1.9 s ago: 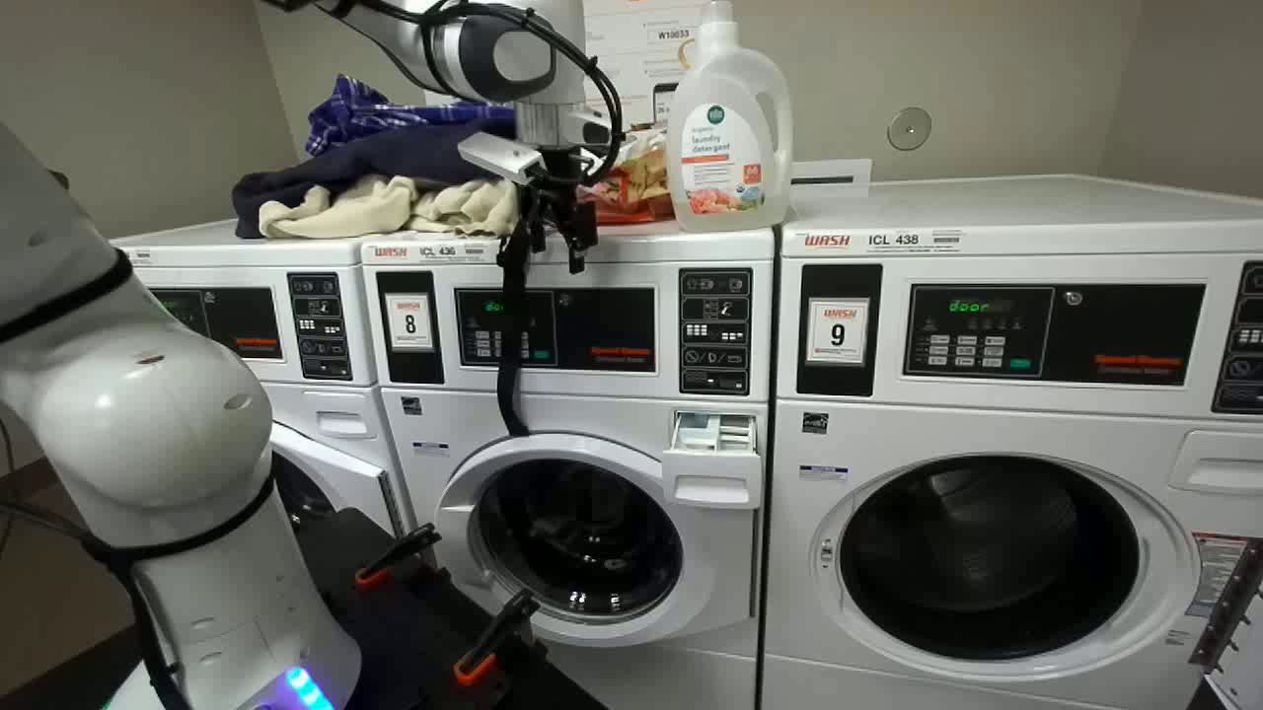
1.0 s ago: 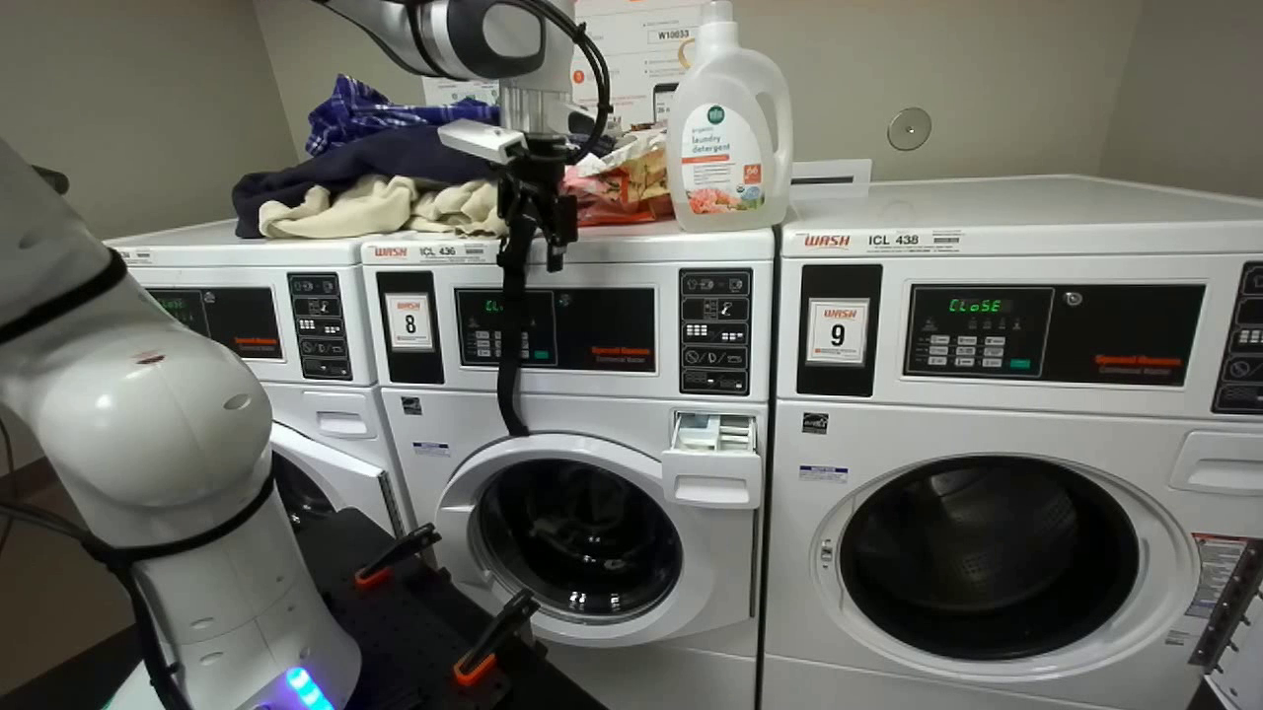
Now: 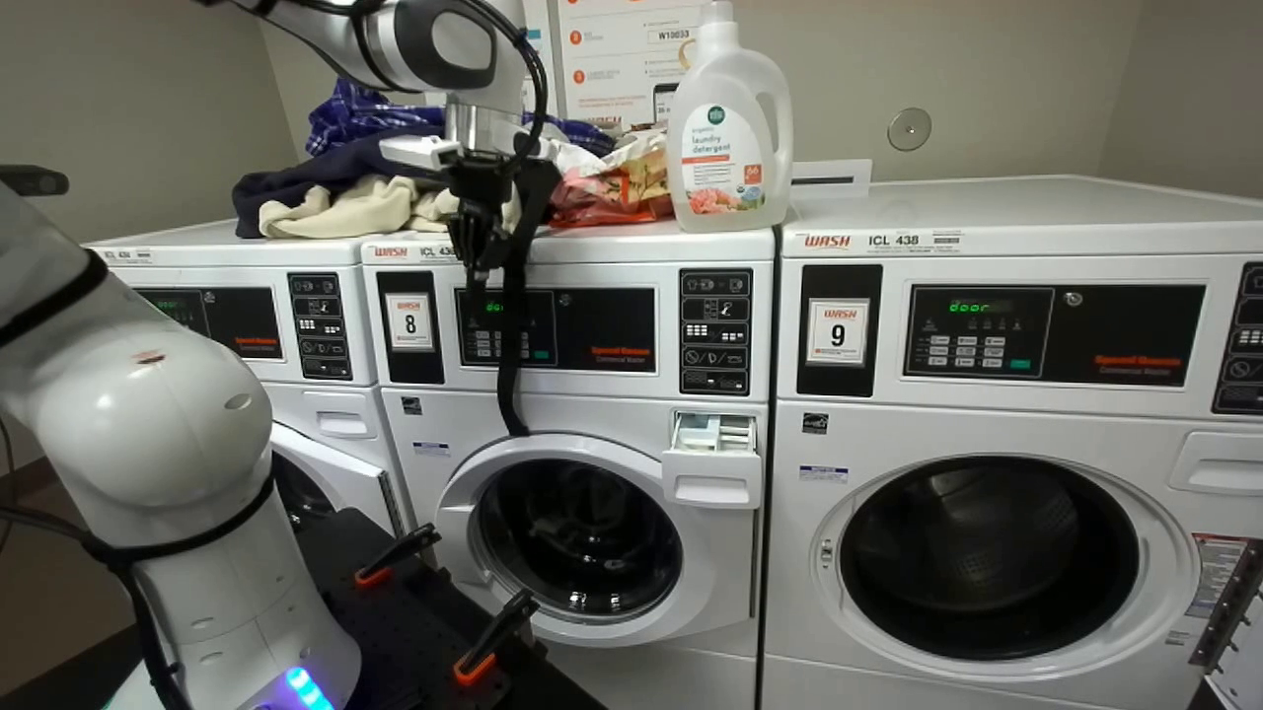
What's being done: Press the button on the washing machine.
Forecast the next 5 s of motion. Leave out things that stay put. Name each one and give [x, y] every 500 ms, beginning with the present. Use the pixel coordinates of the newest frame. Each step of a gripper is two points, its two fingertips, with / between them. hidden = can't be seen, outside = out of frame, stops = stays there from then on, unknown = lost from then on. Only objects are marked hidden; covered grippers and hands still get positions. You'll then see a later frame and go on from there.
gripper: [478, 295]/[478, 295] [484, 333]/[484, 332] [499, 359]/[499, 359] [527, 347]/[527, 347] [526, 357]/[526, 356] [501, 348]/[501, 348] [476, 342]/[476, 341] [478, 338]/[478, 338] [486, 346]/[486, 346] [493, 349]/[493, 349] [503, 349]/[503, 349]

